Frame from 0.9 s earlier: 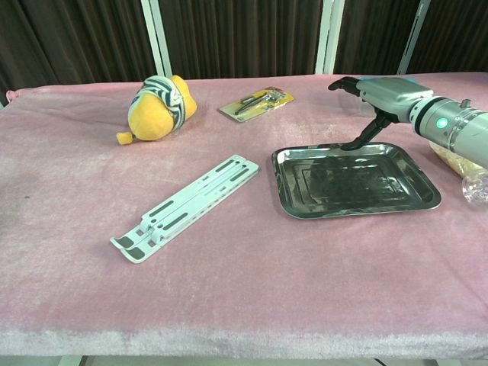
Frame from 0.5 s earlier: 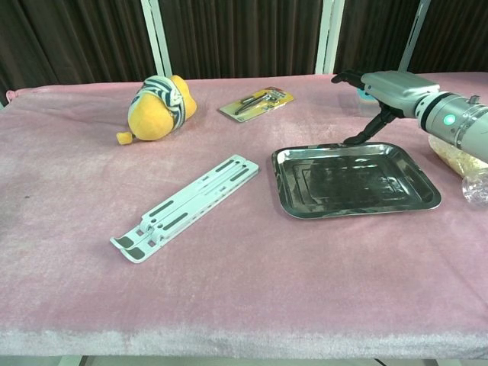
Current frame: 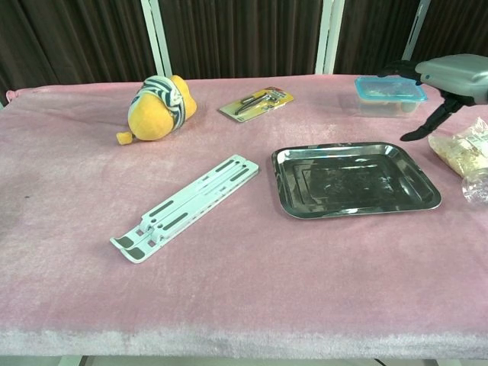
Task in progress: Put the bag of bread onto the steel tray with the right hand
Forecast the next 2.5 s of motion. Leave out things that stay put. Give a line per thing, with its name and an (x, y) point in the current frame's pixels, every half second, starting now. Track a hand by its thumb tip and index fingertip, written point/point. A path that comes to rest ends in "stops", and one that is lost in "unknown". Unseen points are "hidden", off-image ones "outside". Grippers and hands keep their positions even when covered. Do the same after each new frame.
clear bag of bread: (467, 151) (467, 151) (468, 153) (469, 147) (423, 125) (354, 171)
clear plastic bottle: (479, 187) (479, 187) (481, 190) (486, 201) hidden hidden
right robot hand: (402, 139)/(378, 75) (455, 149)/(427, 96) (486, 160)/(457, 119) (473, 164)/(457, 134) (415, 147)/(410, 108) (379, 149)/(354, 82)

